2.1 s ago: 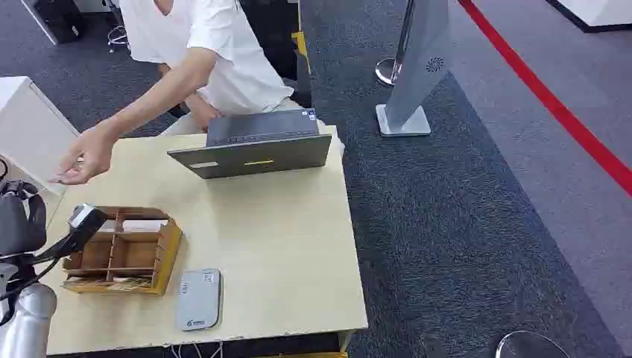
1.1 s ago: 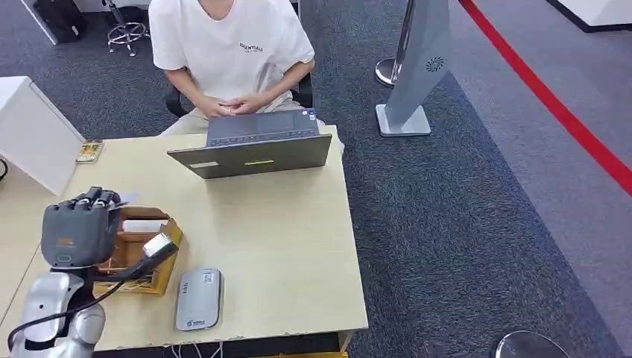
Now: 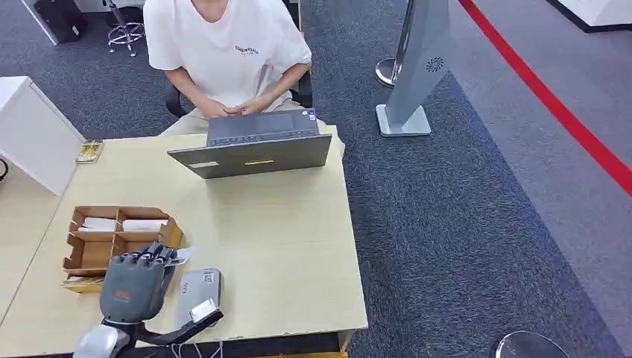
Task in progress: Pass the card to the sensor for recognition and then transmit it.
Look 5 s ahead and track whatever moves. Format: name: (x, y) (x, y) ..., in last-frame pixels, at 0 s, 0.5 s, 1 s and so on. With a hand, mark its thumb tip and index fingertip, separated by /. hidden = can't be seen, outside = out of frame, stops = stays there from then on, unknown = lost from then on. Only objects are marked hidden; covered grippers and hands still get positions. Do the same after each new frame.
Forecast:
white card: (178, 257) (181, 270) (185, 282) (186, 288) (184, 285) (157, 235) (108, 155) (85, 118) (153, 104) (207, 99) (221, 103)
robot hand: (171, 263)/(172, 253) (175, 275)/(176, 265) (179, 287)/(180, 276) (181, 292)/(182, 281) (181, 288)/(182, 277) (152, 241)/(151, 230) (101, 163)/(98, 152) (81, 132)/(71, 94) (90, 153)/(76, 95) (109, 195)/(96, 137) (128, 242)/(120, 190)
human hand on the right: (228, 109)/(237, 115) (228, 109)/(236, 115) (229, 109)/(235, 115) (229, 109)/(235, 115) (230, 110)/(236, 115) (215, 99)/(219, 106) (127, 102)/(134, 117) (74, 113)/(79, 127) (144, 104)/(144, 112) (201, 99)/(200, 106) (217, 103)/(220, 110)
human hand on the left: (235, 111)/(226, 118) (233, 111)/(225, 118) (231, 112)/(225, 119) (231, 112)/(225, 119) (232, 111)/(226, 119) (227, 114)/(221, 123) (223, 117)/(215, 128) (220, 118)/(213, 129) (219, 116)/(213, 127) (224, 112)/(218, 123) (232, 107)/(225, 118)

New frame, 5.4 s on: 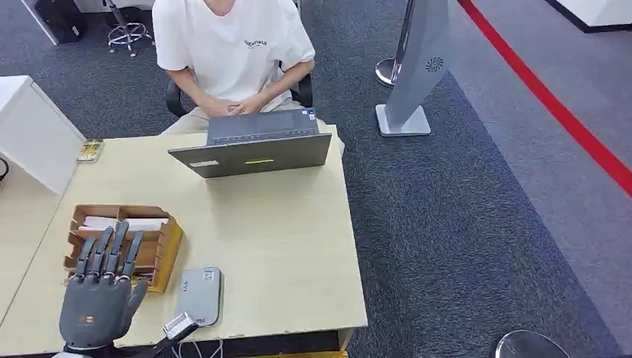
robot hand: (144, 280)/(140, 231) (144, 296)/(134, 245) (139, 310)/(124, 257) (117, 317)/(98, 263) (107, 315)/(87, 263) (120, 302)/(106, 252) (131, 296)/(117, 245) (128, 294)/(110, 243) (119, 290)/(98, 240) (124, 288)/(106, 238) (130, 286)/(115, 233)
human hand on the left: (238, 104)/(231, 114) (236, 108)/(228, 117) (233, 112)/(225, 120) (230, 112)/(222, 121) (230, 110)/(223, 120) (234, 105)/(227, 116) (236, 104)/(227, 116) (233, 105)/(224, 117) (226, 107)/(217, 120) stops

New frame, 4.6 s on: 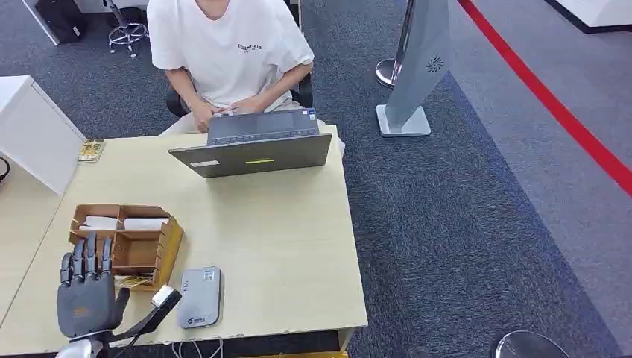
yellow patterned card: (129, 283) (131, 280) (132, 279) (132, 278) (134, 272) (134, 272) (136, 271) (136, 271) (136, 271) (137, 271) (135, 279)
robot hand: (125, 288)/(108, 237) (131, 285)/(115, 233) (128, 282)/(117, 244) (121, 278)/(120, 263) (120, 269)/(117, 253) (110, 234)/(108, 219) (88, 165)/(84, 143) (102, 178)/(78, 122) (125, 225)/(107, 169) (131, 241)/(113, 186) (143, 271)/(125, 215)
human hand on the right: (226, 108)/(232, 115) (226, 109)/(233, 115) (228, 110)/(235, 115) (230, 112)/(237, 116) (230, 108)/(237, 115) (222, 90)/(228, 109) (192, 86)/(188, 102) (158, 135)/(147, 145) (129, 191)/(122, 211) (124, 219)/(124, 238) (106, 238)/(117, 261)

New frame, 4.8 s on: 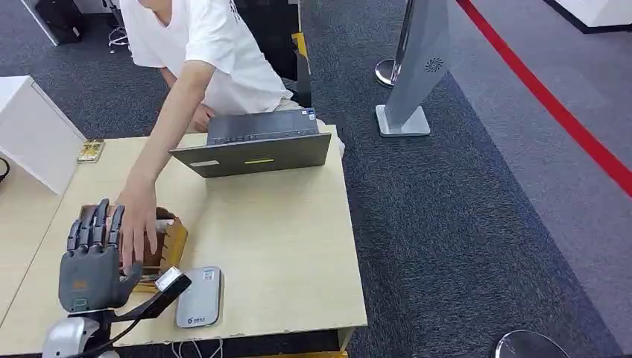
yellow patterned card: (135, 278) (134, 282) (134, 282) (134, 282) (134, 282) (134, 282) (134, 282) (136, 281) (140, 271) (126, 233) (95, 147)
robot hand: (138, 263)/(121, 206) (149, 284)/(130, 228) (149, 297)/(130, 242) (144, 311)/(122, 255) (133, 311)/(110, 257) (143, 294)/(122, 242) (145, 291)/(126, 247) (142, 286)/(131, 268) (140, 276)/(135, 264) (130, 239)/(126, 227) (107, 167)/(104, 153)
human hand on the right: (118, 248)/(127, 273) (87, 222)/(102, 244) (169, 148)/(173, 162) (220, 107)/(221, 115) (224, 108)/(223, 115) (222, 106)/(223, 114) (223, 106)/(223, 114) (222, 105)/(222, 114) (208, 108)/(210, 121) (160, 136)/(166, 159) (101, 147)/(112, 170)

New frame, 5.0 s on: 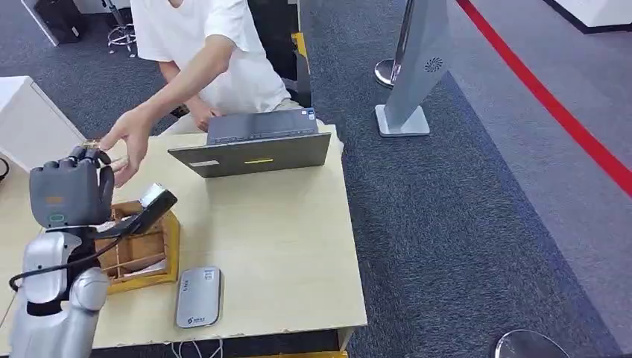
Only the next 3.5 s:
yellow patterned card: (95, 147) (86, 126) (87, 137) (104, 174) (113, 203) (124, 235) (133, 270) (127, 281)
robot hand: (107, 167)/(104, 153) (87, 131)/(82, 116) (83, 137)/(54, 72) outside outside outside outside outside
human hand on the right: (101, 147)/(112, 170) (90, 119)/(95, 130) (87, 135)/(90, 147) (109, 171)/(114, 188) (121, 195)/(121, 209) (130, 223)/(119, 231) (136, 263)/(121, 280) (108, 274)/(90, 294)

